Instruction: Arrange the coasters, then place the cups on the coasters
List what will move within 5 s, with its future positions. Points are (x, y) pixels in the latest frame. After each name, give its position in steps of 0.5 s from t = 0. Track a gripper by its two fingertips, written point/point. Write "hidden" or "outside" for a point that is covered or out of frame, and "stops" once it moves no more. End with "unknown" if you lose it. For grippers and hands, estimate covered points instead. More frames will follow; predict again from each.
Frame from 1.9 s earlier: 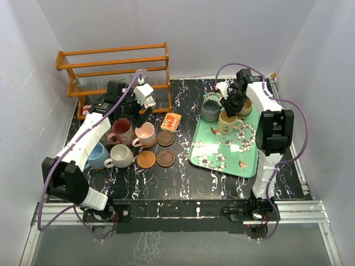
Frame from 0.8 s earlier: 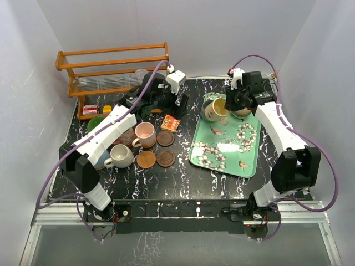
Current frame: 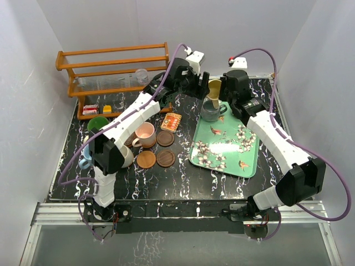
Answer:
yellow mug: (212, 91) (210, 93) (208, 96) (198, 100) (177, 110) (154, 147) (146, 155) stops
robot's left gripper: (196, 86)/(209, 91) (203, 86)/(209, 89) (200, 91)/(202, 92) (197, 95)/(198, 96) (169, 99)/(170, 100) (154, 136)/(154, 138) (146, 146)/(147, 148) (147, 142)/(147, 144) (146, 145)/(146, 147) stops
robot's right gripper: (222, 89)/(225, 89) (218, 92)/(221, 92) (212, 96)/(215, 96) (202, 95)/(212, 95) (206, 105)/(218, 100) (213, 125)/(223, 118) (215, 126)/(225, 118) stops

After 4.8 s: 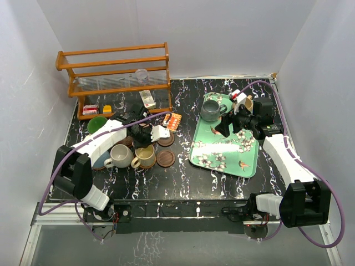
robot's left gripper: (147, 146)/(147, 147) (146, 147)/(147, 149) (146, 146)/(147, 150) (145, 140)/(147, 150) (144, 129)/(148, 145) (142, 112)/(151, 129) (144, 108)/(156, 123) (149, 110)/(161, 124) (150, 111)/(162, 125) (150, 111)/(162, 125) (154, 112)/(165, 126)
robot's right gripper: (215, 127)/(226, 119) (215, 128)/(226, 119) (216, 128)/(227, 119) (216, 128)/(227, 119) (216, 133)/(229, 124) (222, 124)/(238, 115) (228, 105)/(245, 97) (242, 102)/(257, 98) (247, 107)/(256, 106) (251, 108)/(252, 108) (256, 105)/(257, 104)

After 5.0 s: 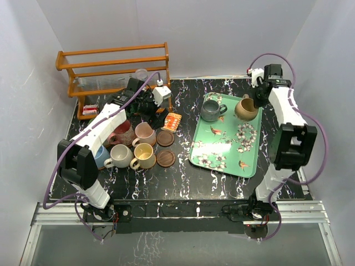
round tan mug: (246, 109) (219, 121) (201, 130) (197, 132) (193, 135) (187, 131) (181, 126) (179, 124) stops
robot's left gripper: (153, 112)/(164, 126) (167, 113)/(172, 128) (176, 116)/(175, 132) (183, 122)/(180, 131) (183, 128)/(182, 130) (178, 126)/(178, 128) (172, 120)/(173, 122) (172, 118)/(172, 121) (171, 119)/(172, 121) (170, 118)/(172, 126) (155, 111)/(160, 123)
robot's right gripper: (255, 106)/(257, 105) (232, 106)/(233, 105) (197, 122)/(197, 121) (191, 124)/(191, 122) (191, 124)/(191, 123) (192, 122)/(196, 111) (192, 114)/(203, 106) (186, 119)/(195, 116) (185, 123)/(187, 122) (188, 119)/(189, 118) (191, 114)/(193, 113)

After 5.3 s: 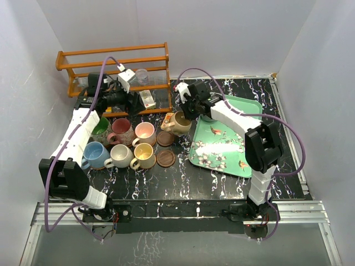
round tan mug: (179, 123) (170, 128) (166, 131) (165, 131) stops
robot's left gripper: (135, 99)/(146, 108) (119, 91)/(134, 97) (117, 90)/(133, 96) (117, 90)/(132, 96) (116, 91)/(132, 97) (116, 91)/(132, 97) (116, 92)/(132, 98) (116, 92)/(132, 98) (116, 93)/(132, 99) (118, 94)/(134, 101) (121, 94)/(136, 101)
robot's right gripper: (186, 117)/(187, 116) (175, 121)/(176, 120) (173, 124)/(174, 123) (172, 124)/(173, 122) (171, 123)/(172, 122) (171, 124)/(172, 123) (170, 126)/(171, 124) (168, 125)/(170, 122) (167, 124)/(171, 118) (191, 97)/(198, 90) (217, 96)/(224, 92)

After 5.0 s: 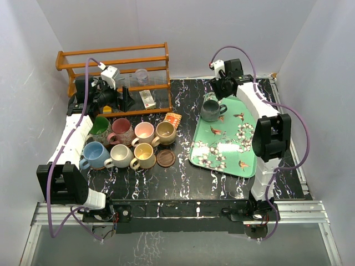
dark gray mug: (211, 111) (211, 111) (212, 113) (216, 117) (220, 124) (225, 130) (228, 133) (228, 135) (228, 139) (227, 142) (226, 142)
robot's left gripper: (121, 94)/(136, 101) (122, 97)/(137, 103) (129, 99)/(143, 107) (166, 102)/(179, 111) (189, 109)/(202, 117) (185, 116)/(197, 124) (183, 112)/(194, 123) (181, 115)/(192, 127) (180, 114)/(192, 127) stops
robot's right gripper: (217, 97)/(225, 92) (214, 107)/(221, 103) (218, 110)/(220, 110) (224, 117)/(227, 117) (228, 121)/(230, 121) (233, 129)/(237, 128) (233, 132)/(244, 130) (231, 134)/(243, 132) (227, 143)/(240, 139) (231, 142)/(244, 138) (234, 151)/(245, 143)

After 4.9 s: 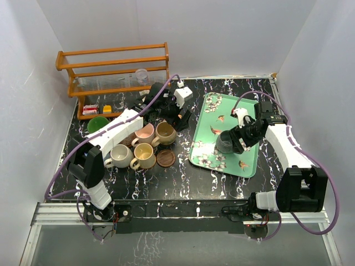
dark gray mug: (226, 142) (226, 143) (224, 144) (223, 145) (223, 144) (222, 141) (221, 136) (218, 130) (215, 122) (212, 118) (212, 120)
robot's left gripper: (178, 114)/(189, 127) (178, 113)/(189, 127) (177, 112)/(188, 126) (173, 108)/(185, 122) (171, 109)/(183, 122) (170, 109)/(182, 122) (172, 112)/(185, 122) (187, 107)/(200, 115) (197, 107)/(209, 111) (202, 112)/(209, 114) (203, 117)/(204, 118)
robot's right gripper: (234, 150)/(245, 142) (231, 156)/(240, 147) (223, 163)/(230, 153) (224, 155)/(231, 144) (225, 136)/(233, 125) (227, 134)/(231, 129) (228, 133)/(229, 132) (225, 117)/(227, 116) (222, 110)/(224, 110) (220, 111)/(222, 110) (211, 109)/(212, 109)

